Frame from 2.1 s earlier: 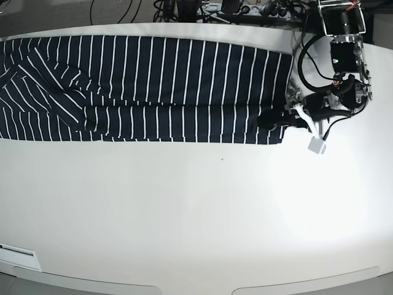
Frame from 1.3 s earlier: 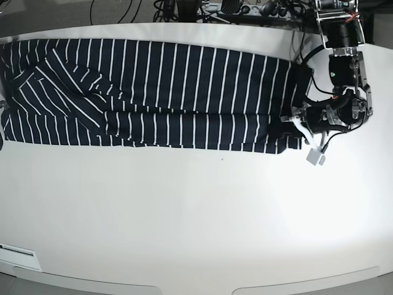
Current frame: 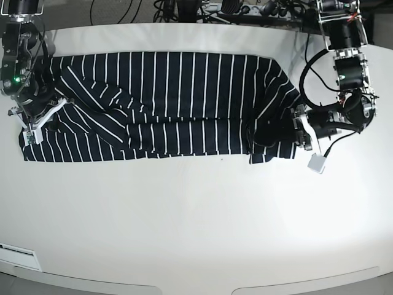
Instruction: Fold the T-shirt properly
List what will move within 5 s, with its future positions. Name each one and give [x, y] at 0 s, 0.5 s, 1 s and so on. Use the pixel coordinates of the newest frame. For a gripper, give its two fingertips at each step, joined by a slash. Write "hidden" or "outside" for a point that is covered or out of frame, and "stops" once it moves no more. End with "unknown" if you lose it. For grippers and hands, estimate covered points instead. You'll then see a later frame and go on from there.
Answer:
navy striped T-shirt: [157, 106] [139, 107] [129, 108] [128, 108] [129, 107] [129, 107] [129, 106] [130, 106] [128, 103] [126, 100] [129, 99]
robot's left gripper: [256, 144]/[256, 144] [213, 142]/[212, 141] [181, 150]/[180, 149] [169, 149]/[162, 140] [163, 154]/[157, 146] [202, 159]/[202, 159] [177, 124]/[177, 123] [132, 113]/[132, 113] [179, 139]/[179, 138] [160, 100]/[159, 100] [166, 100]/[166, 100]
robot's right gripper: [67, 123]/[66, 123] [68, 123]/[67, 123] [69, 123]/[69, 123] [72, 122]/[72, 122] stops

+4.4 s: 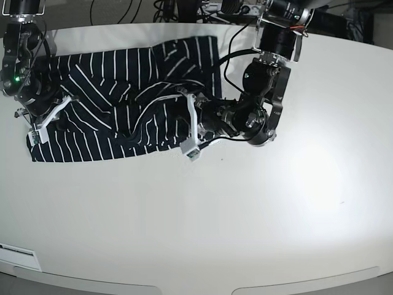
robot's left gripper: [169, 114]/[169, 114] [157, 95]/[157, 95] [199, 126]/[199, 126] [180, 130]/[180, 130] [199, 112]/[198, 111] [200, 105]/[200, 104] [201, 102]/[201, 101] [170, 87]/[170, 87] [185, 127]/[185, 126] [190, 84]/[190, 84] [171, 72]/[171, 72]

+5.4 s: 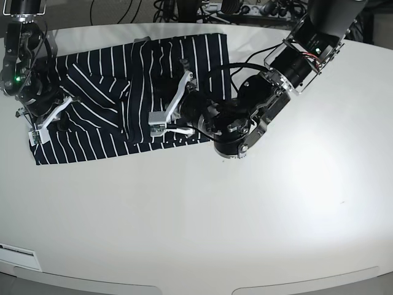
navy striped T-shirt: [131, 98] [131, 98] [131, 98] [138, 103] [155, 111] [161, 112] [165, 113] [169, 113] [170, 118] [136, 130] [96, 141]
robot's left gripper: [155, 87]/[155, 86] [169, 111]/[169, 111] [174, 100]/[174, 100] [189, 104]/[189, 104] [215, 112]/[215, 112] [223, 112]/[222, 112] [226, 121]/[226, 121] [225, 123]/[225, 123] [229, 142]/[222, 131] [234, 163]/[225, 149] [251, 158]/[240, 146]
robot's right gripper: [76, 122]/[73, 123] [76, 122]/[73, 123] [75, 122]/[73, 123] [77, 149]/[59, 153] [42, 156]/[26, 152] [69, 133]/[59, 131] [98, 125]/[88, 126] [104, 122]/[95, 124] [99, 119]/[98, 119] [76, 144]/[74, 144] [20, 170]/[18, 170]

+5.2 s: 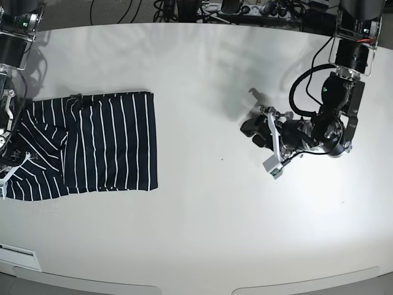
navy striped T-shirt: [82, 146] [102, 151] [117, 147] [126, 145] [131, 138] [131, 137] [135, 136] [140, 135] [143, 134] [143, 133] [145, 130]
robot's left gripper: [249, 142]/[239, 131] [241, 137]/[230, 126] [229, 136]/[219, 125] [229, 136]/[219, 125] [212, 134]/[212, 133] [144, 109]/[144, 108] [146, 101]/[146, 100] [195, 147]/[194, 146] [184, 177]/[183, 176] [209, 169]/[209, 168] [204, 132]/[204, 132]
robot's right gripper: [11, 178]/[8, 178] [79, 183]/[77, 184] [115, 169]/[114, 170] [148, 157]/[137, 178] [114, 195]/[113, 195] [101, 209]/[101, 210] [109, 188]/[108, 188] [98, 151]/[97, 151] [115, 126]/[114, 127] [81, 157]/[80, 157] [91, 140]/[90, 140]

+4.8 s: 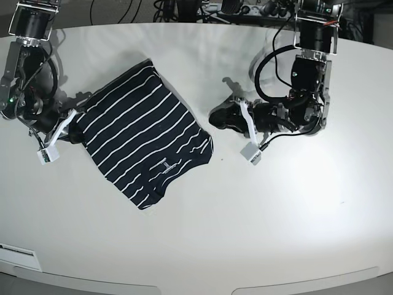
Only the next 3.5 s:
navy striped T-shirt: [143, 133] [149, 125] stops
robot's left gripper: [209, 126]/[208, 126] [190, 136]/[190, 136] [191, 145]/[190, 145] [214, 126]/[214, 126] [236, 48]/[236, 48] outside outside outside
robot's right gripper: [84, 148]/[83, 149] [105, 112]/[104, 112] [87, 131]/[86, 131] [77, 105]/[76, 106] [75, 49]/[74, 49] outside outside outside

